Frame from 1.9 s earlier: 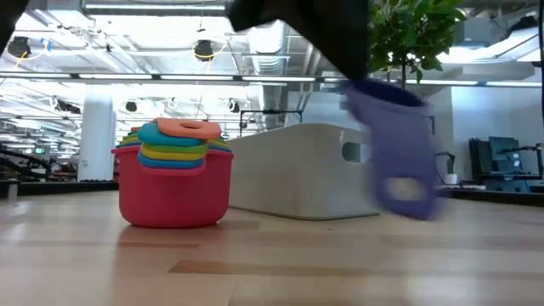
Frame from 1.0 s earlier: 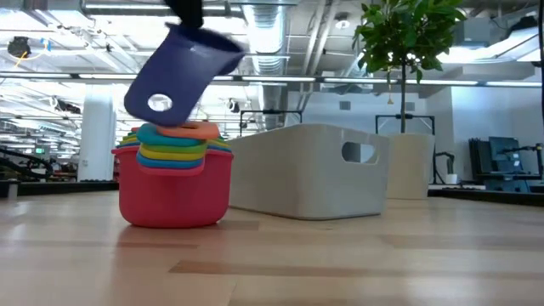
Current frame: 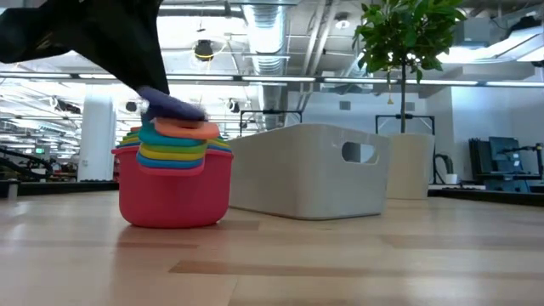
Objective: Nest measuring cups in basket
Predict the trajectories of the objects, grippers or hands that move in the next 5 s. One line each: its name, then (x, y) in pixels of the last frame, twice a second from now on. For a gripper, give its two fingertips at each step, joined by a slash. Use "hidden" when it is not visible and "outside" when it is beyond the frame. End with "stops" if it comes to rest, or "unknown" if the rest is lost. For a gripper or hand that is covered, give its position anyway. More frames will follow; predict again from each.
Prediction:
purple measuring cup: (173, 115) (181, 128) stops
white plastic basket: (304, 172) (304, 172) (304, 172) (304, 172) (300, 172) (297, 172) (298, 172) (300, 172) (295, 173) (286, 173) (277, 173)
robot's left gripper: (160, 99)/(163, 98) (165, 96)/(187, 84) (179, 84)/(199, 73) (184, 80)/(204, 68) (184, 79)/(203, 68) (183, 78)/(202, 68) (170, 141)/(185, 139) (219, 169)/(228, 170) (225, 161)/(233, 162) (213, 161)/(222, 163) (209, 162)/(218, 164)
robot's right gripper: outside (504, 132)/(493, 136) (464, 114)/(450, 121) (479, 174)/(471, 176) (409, 149)/(404, 151) (386, 142)/(383, 144) (402, 214)/(397, 213) (347, 182)/(343, 181) (324, 152)/(320, 153) (382, 144)/(379, 142) (340, 164)/(338, 163)

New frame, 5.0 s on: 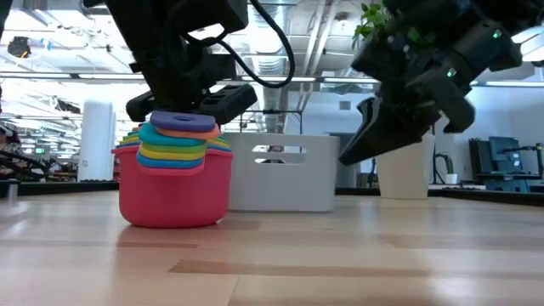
purple measuring cup: (181, 128) (181, 128) (181, 128) (181, 128) (183, 128) (186, 129) (202, 129) (227, 128) (237, 118) (276, 24) (289, 3)
orange measuring cup: (183, 139) (183, 139) (183, 139) (183, 139) (184, 139) (186, 140) (200, 140) (224, 139) (235, 130) (272, 36) (286, 11)
teal measuring cup: (173, 147) (173, 147) (173, 147) (173, 147) (174, 147) (178, 148) (195, 148) (221, 148) (231, 141) (267, 48) (285, 19)
green measuring cup: (174, 157) (174, 157) (174, 157) (174, 157) (175, 157) (177, 157) (193, 157) (218, 157) (228, 152) (263, 60) (283, 25)
yellow measuring cup: (173, 166) (173, 166) (173, 166) (173, 166) (174, 166) (176, 166) (191, 166) (217, 166) (225, 161) (259, 72) (281, 33)
blue measuring cup: (173, 174) (173, 174) (173, 174) (173, 174) (174, 174) (175, 174) (190, 175) (215, 175) (222, 172) (256, 88) (280, 42)
large pink measuring cup: (174, 187) (174, 187) (174, 187) (174, 187) (174, 187) (174, 186) (187, 187) (212, 188) (219, 187) (249, 117) (276, 56)
robot's left gripper: (209, 162)/(218, 164) (186, 143)/(194, 144) (147, 115)/(164, 105) (115, 138)/(169, 105) (141, 171)/(198, 144) (140, 181)/(194, 158) (154, 178)/(186, 165) (169, 197)/(194, 187) (183, 185)/(198, 179) (221, 113)/(233, 104) (257, 46)/(266, 39)
robot's right gripper: (340, 164)/(338, 163) (333, 120)/(331, 122) (371, 82)/(361, 97) (382, 101)/(372, 115) (390, 109)/(378, 121) (395, 115)/(383, 125) (396, 117)/(384, 127) (398, 119)/(386, 129) (400, 122)/(388, 131) stops

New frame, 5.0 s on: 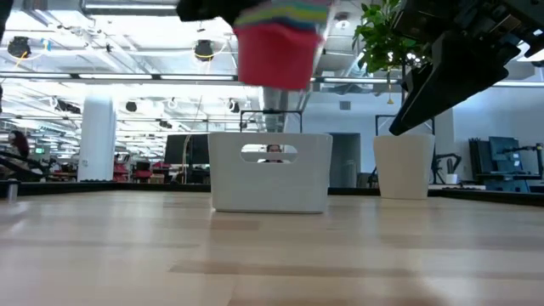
purple measuring cup: (289, 3) (285, 116) (279, 142) (275, 157) stops
orange measuring cup: (286, 11) (283, 120) (277, 146) (274, 162) stops
teal measuring cup: (285, 19) (281, 123) (276, 150) (272, 166) stops
green measuring cup: (283, 25) (280, 128) (275, 154) (271, 170) stops
yellow measuring cup: (281, 33) (280, 132) (274, 158) (270, 174) stops
blue measuring cup: (280, 42) (279, 136) (273, 163) (269, 179) stops
large pink measuring cup: (276, 56) (277, 143) (272, 169) (269, 185) stops
robot's left gripper: (257, 46)/(266, 39) (268, 113)/(275, 112) (264, 155)/(271, 155) (257, 141)/(272, 144) (248, 80)/(258, 82) (192, 68)/(194, 68) (168, 62)/(168, 62) (147, 50)/(147, 50) (145, 71)/(145, 71) (142, 73)/(142, 73) (145, 79)/(145, 79)
robot's right gripper: (402, 125)/(390, 134) (409, 134)/(396, 141) (421, 137)/(405, 143) (399, 124)/(391, 127) (415, 34)/(407, 45) outside outside (466, 11)/(466, 12) (450, 50)/(450, 50) (445, 49)/(444, 51) (431, 73)/(430, 74)

